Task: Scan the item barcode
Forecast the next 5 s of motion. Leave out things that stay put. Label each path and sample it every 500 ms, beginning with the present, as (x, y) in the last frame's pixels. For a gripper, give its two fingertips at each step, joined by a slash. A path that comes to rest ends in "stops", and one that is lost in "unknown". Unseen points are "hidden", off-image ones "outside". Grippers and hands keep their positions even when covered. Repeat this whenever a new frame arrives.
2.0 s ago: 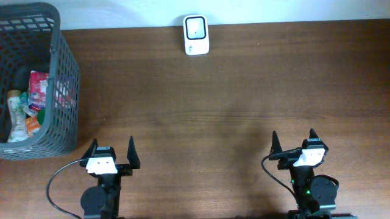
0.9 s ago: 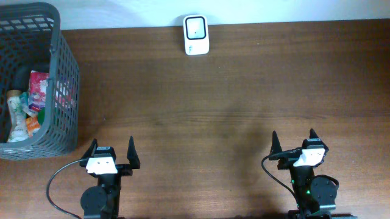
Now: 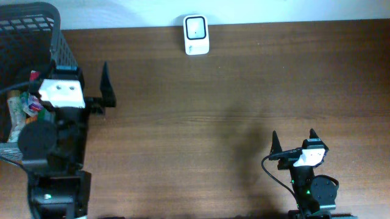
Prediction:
red and purple packet: (48, 91) (48, 91) (48, 91) (48, 91) (62, 88) (126, 74) (190, 59) (212, 90) stops
robot's left gripper: (53, 64)/(101, 65) outside/(33, 43) outside/(16, 66) (7, 97)/(29, 83) (42, 93)/(42, 93) outside (173, 50)/(173, 50) (200, 86)/(211, 82) (172, 50)/(198, 48) outside outside/(14, 88)

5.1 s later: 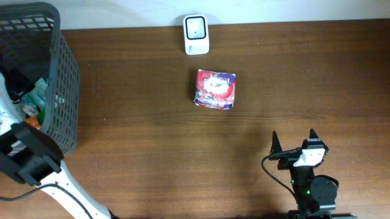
red and purple packet: (215, 89) (215, 89) (215, 89) (218, 90) (233, 95) (239, 97) stops
small teal tissue pack: (28, 104) hidden hidden (186, 78) (205, 94) (213, 100) (213, 100) (213, 100) (213, 100) (213, 100) (216, 102)
mint green wipes pouch: (41, 94) (41, 94) (41, 94) (41, 94) (41, 94) (41, 94) (41, 94) hidden (83, 22) (164, 71) (202, 96)
robot's left gripper: (12, 105)/(28, 92) (31, 111)/(31, 111) (68, 25)/(68, 25) (183, 86)/(183, 86) (197, 92)/(225, 93) (11, 41)/(50, 23) (2, 97)/(22, 79) (42, 105)/(45, 102) outside (179, 71)/(180, 71) (199, 103)/(217, 105)

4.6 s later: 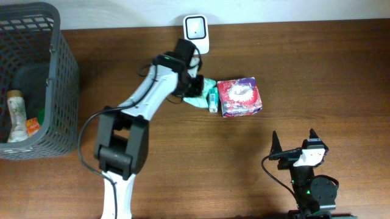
small teal tissue pack: (213, 100) (217, 103) (221, 106) stops
mint green wipes pouch: (200, 93) (203, 97) (205, 100) stops
white tube with gold cap: (17, 117) (17, 117) (17, 117) (17, 117) (17, 117) (27, 101) (67, 40) (112, 55) (159, 82) (183, 97) (183, 97)
robot's left gripper: (194, 89)/(195, 89) (188, 94)/(208, 94) (74, 40)/(106, 28) outside/(12, 84) (6, 117)/(30, 108) (18, 126)/(20, 125) (27, 31)/(29, 31) (187, 82)/(188, 82) (180, 93)/(184, 93) (146, 53)/(180, 48) outside

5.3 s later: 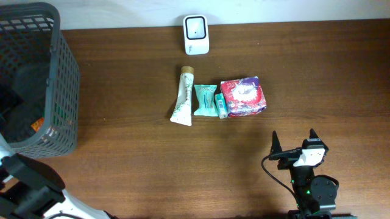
small orange pack: (39, 126) (39, 124) (38, 122) (32, 72) (113, 49) (167, 89) stops
robot's left gripper: outside/(16, 104) (20, 141)/(37, 127) (43, 131)/(43, 131) outside (121, 48)/(121, 48) (163, 85)/(163, 85) (129, 48)/(162, 46) outside (16, 124)/(35, 97) (47, 125)/(65, 103) (52, 133)/(66, 119)

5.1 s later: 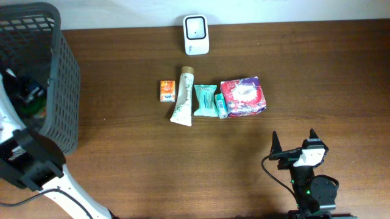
small orange pack: (168, 91) (168, 91) (168, 91) (175, 91) (174, 91) (174, 91) (174, 91) (174, 91) (174, 91) hidden hidden
jar with green lid: (34, 106) hidden (147, 77) (158, 91) (153, 88) (153, 88) (153, 88) (153, 88) (153, 88) (151, 89) (150, 90)
robot's left gripper: (37, 120)/(52, 106) (46, 47)/(69, 35) (137, 77)/(156, 78) (149, 95)/(170, 93) (108, 53)/(143, 48) outside/(22, 51) outside/(12, 52) stops
robot's right gripper: (275, 132)/(308, 130) (275, 132)/(308, 130) (275, 132)/(308, 130) (275, 132)/(308, 130) (275, 132)/(308, 130) (275, 132)/(308, 130) (305, 138)/(354, 134) (229, 49)/(248, 42) (149, 66)/(176, 59) (134, 89)/(162, 84) (137, 97)/(155, 88)

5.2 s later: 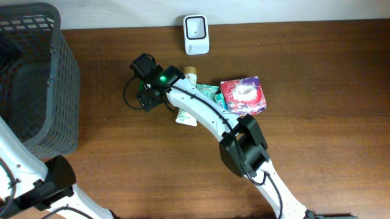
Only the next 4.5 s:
jar with green lid: (149, 90) (149, 91) (151, 93) (153, 97) (153, 98) (152, 100) (157, 102) (159, 105) (158, 105) hidden
robot's right gripper: (141, 102)/(160, 91) (132, 79)/(159, 82) (135, 87)/(159, 87) (137, 109)/(156, 91) (141, 96)/(158, 95) (136, 95)/(164, 95) (142, 103)/(162, 99) (142, 100)/(169, 95) (142, 107)/(164, 102) (153, 71)/(170, 68)

